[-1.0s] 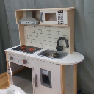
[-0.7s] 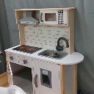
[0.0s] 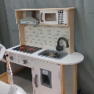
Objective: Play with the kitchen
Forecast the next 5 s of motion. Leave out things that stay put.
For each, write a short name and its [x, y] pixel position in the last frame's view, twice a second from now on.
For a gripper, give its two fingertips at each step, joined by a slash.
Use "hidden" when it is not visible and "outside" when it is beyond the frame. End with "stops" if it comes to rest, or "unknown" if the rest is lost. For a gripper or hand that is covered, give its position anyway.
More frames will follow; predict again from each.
white robot gripper: [5, 61]/[8, 56] [9, 62]/[10, 57] [11, 63]/[12, 58] [14, 64]/[13, 60] [17, 65]/[14, 62] [18, 67]/[16, 64] [20, 70]/[17, 67] [20, 70]/[18, 67] [21, 71]/[18, 68] [20, 72]/[18, 69] [18, 72]/[15, 69]

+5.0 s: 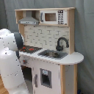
white robot gripper: [18, 72]/[15, 69] [16, 72]/[13, 69] [14, 72]/[12, 69] [12, 72]/[10, 69] [11, 72]/[8, 70] [8, 73]/[6, 70] [5, 73]/[3, 71] [5, 73]/[3, 70] [5, 72]/[3, 70] [6, 72]/[4, 69] [6, 71]/[4, 69]

